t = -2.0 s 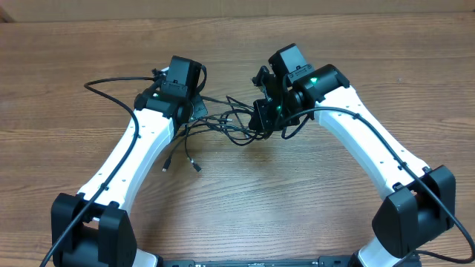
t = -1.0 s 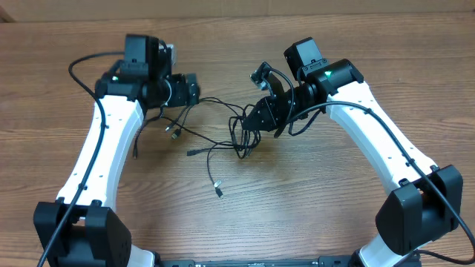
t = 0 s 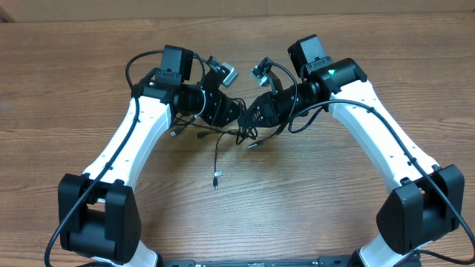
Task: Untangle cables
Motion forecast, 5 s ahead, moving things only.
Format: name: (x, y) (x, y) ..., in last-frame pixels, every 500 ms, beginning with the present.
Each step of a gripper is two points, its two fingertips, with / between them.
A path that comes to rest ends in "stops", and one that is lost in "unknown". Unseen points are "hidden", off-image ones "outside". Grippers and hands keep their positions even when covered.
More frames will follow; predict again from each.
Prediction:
black cable with silver plug: (219, 125) (217, 124) (216, 124) (212, 116) (212, 113) (205, 113) (195, 115) (185, 118) (181, 119) (181, 120) (193, 128)
black cable with white tag: (225, 135) (225, 134) (225, 134) (223, 125) (223, 120) (218, 121) (210, 125) (202, 129) (199, 130) (198, 130) (205, 127)
plain black cable: (226, 126) (225, 125) (224, 125) (222, 117) (224, 114) (220, 114) (212, 115) (204, 117) (199, 119) stops
robot's left gripper: (231, 104)/(243, 112) (226, 98)/(252, 101) (233, 94)/(246, 100) (202, 106)/(218, 100) (227, 107)/(242, 107) (234, 100)/(234, 100) (199, 110)/(199, 110) (195, 127)/(195, 127) (194, 128)/(195, 127) (195, 128)/(195, 128) (201, 129)/(201, 129)
robot's right gripper: (241, 124)/(241, 124) (241, 123)/(241, 123) (240, 123)/(240, 123) (227, 101)/(227, 101) (226, 100)/(226, 100) (230, 100)/(230, 100) (258, 104)/(277, 107) (217, 107)/(229, 109) (210, 109)/(220, 110) (212, 114)/(221, 115) (210, 116)/(220, 115)

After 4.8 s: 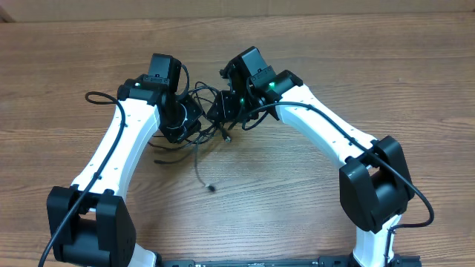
black cable with silver plug: (190, 125) (197, 131) (196, 133) (195, 136) (194, 137) (198, 137) (210, 141) (201, 154) (199, 147) (213, 139) (225, 133)
black cable with white tag: (199, 128) (213, 124) (213, 120) (214, 116) (214, 112) (217, 110) (224, 111) (214, 112) (211, 92) (199, 89) (187, 89)
plain black cable: (199, 120) (204, 122) (206, 121) (208, 120) (209, 118) (213, 117) (224, 121) (213, 124) (208, 96) (198, 93) (189, 93)
robot's left gripper: (199, 128)/(199, 128) (199, 131)/(200, 131) (162, 131)/(162, 131) (192, 94)/(193, 94) (200, 101)/(200, 101) (199, 103)/(200, 103) (187, 108)/(187, 108) (169, 97)/(169, 97) (194, 60)/(194, 60) (204, 57)/(204, 57) (152, 59)/(152, 59)
robot's right gripper: (210, 116)/(219, 116) (233, 116)/(233, 116) (313, 111)/(314, 112) (265, 86)/(279, 85) (236, 111)/(248, 111) (236, 108)/(251, 108) (288, 118)/(304, 121) (292, 100)/(311, 103) (232, 93)/(250, 91) (224, 93)/(244, 98) (303, 96)/(322, 103)

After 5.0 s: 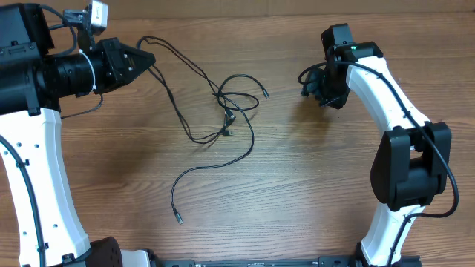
black cable with silver plug: (225, 133) (208, 137) (198, 140) (208, 144) (252, 130) (331, 129) (325, 126) (287, 121) (278, 131) (274, 137) (263, 132)
black cable with white tag: (187, 89) (161, 106) (148, 117) (159, 118) (166, 122) (144, 130) (153, 132) (172, 121) (174, 115) stops
plain black cable: (189, 93) (163, 109) (150, 119) (160, 121) (166, 126) (146, 134) (153, 137) (172, 137) stops
robot's left gripper: (152, 59)/(152, 59) (80, 101)/(80, 101) (99, 99)/(100, 99) (115, 108)/(115, 108) (134, 130)/(134, 130) (75, 136)/(75, 136) (134, 110)/(134, 110) (179, 107)/(209, 101) (213, 96)/(234, 94) (243, 95)/(259, 98) (212, 109)/(212, 109)
robot's right gripper: (303, 96)/(322, 103) (246, 107)/(266, 102) (210, 97)/(225, 103) (210, 113)/(211, 113) (284, 67)/(284, 67) (397, 73)/(397, 73) (337, 66)/(337, 66) (299, 70)/(299, 70) (288, 81)/(288, 81) (272, 97)/(272, 97) (282, 85)/(305, 86)

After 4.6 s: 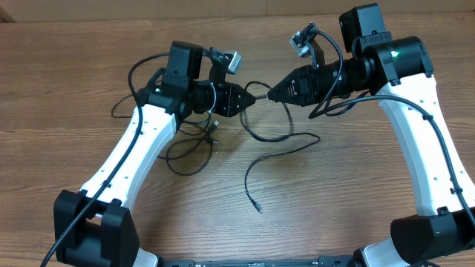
black cable with silver plug: (274, 138) (261, 130) (248, 123) (235, 115) (228, 108) (235, 111) (241, 104) (226, 95) (234, 111) stops
robot's left gripper: (251, 99)/(254, 99) (208, 110)/(208, 110) (219, 81)/(219, 81) (222, 80)/(222, 80) (210, 77)/(210, 76) (240, 91)/(240, 91) (258, 66)/(258, 66) (242, 58)/(242, 58) (235, 58)/(235, 58) (227, 44)/(227, 44) (225, 43)/(225, 43)
robot's right gripper: (272, 97)/(272, 97) (276, 87)/(299, 89) (230, 93)/(248, 91) (216, 96)/(230, 96) (237, 101)/(237, 101) (243, 69)/(243, 69) (247, 78)/(247, 78) (248, 71)/(257, 76) (275, 72)/(282, 77) (276, 93)/(296, 86) (257, 95)/(257, 95)

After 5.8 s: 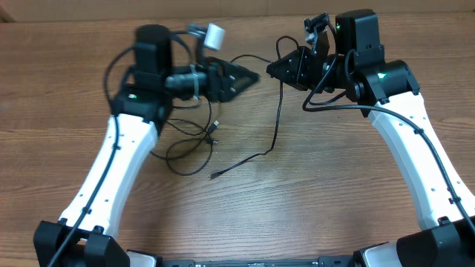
black cable with silver plug: (259, 102) (223, 78) (188, 54) (152, 30) (42, 91) (28, 117) (14, 112) stops
black cable with white tag: (174, 115) (174, 115) (174, 115) (174, 115) (174, 115) (174, 115) (174, 115) (174, 115) (174, 115) (174, 115) (174, 103)
robot's left gripper: (246, 71)/(256, 76) (282, 94)/(289, 99) (282, 79)/(282, 79) outside outside outside outside (5, 43)/(43, 14) (139, 123)/(161, 103) (141, 117)/(141, 117) (144, 126)/(144, 125)
robot's right gripper: (269, 71)/(269, 71) (269, 73)/(269, 73) (268, 67)/(284, 75) (294, 69)/(319, 84) (297, 79)/(323, 94) (300, 85)/(327, 99) (302, 88)/(330, 102) (302, 86)/(330, 100) (301, 88)/(332, 100) (301, 92)/(332, 104) (301, 93)/(332, 105)

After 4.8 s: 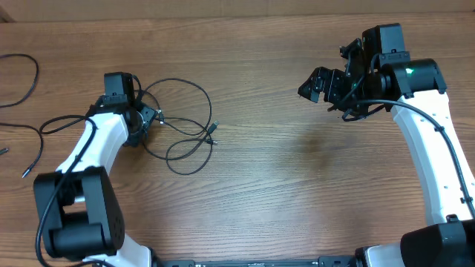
black cable with white tag: (174, 115) (173, 85) (172, 54) (119, 48) (71, 80) (33, 133) (26, 164) (28, 167) stops
plain black cable: (174, 138) (178, 137) (182, 137) (185, 141) (186, 144) (186, 144) (186, 144) (186, 144) (187, 143) (189, 142) (189, 139)
robot's left gripper: (135, 135)/(147, 117) (146, 84)/(146, 84) outside outside outside outside outside/(8, 106) (132, 125)/(162, 105) (168, 164)/(190, 149) (165, 144)/(179, 133) (171, 129)/(171, 129)
robot's right gripper: (301, 93)/(332, 104) (300, 94)/(331, 105) (282, 93)/(303, 99) (258, 112)/(281, 114) (256, 120)/(282, 119) (257, 122)/(283, 122) (257, 122)/(284, 122) (276, 117)/(307, 121) (303, 106)/(334, 115) stops

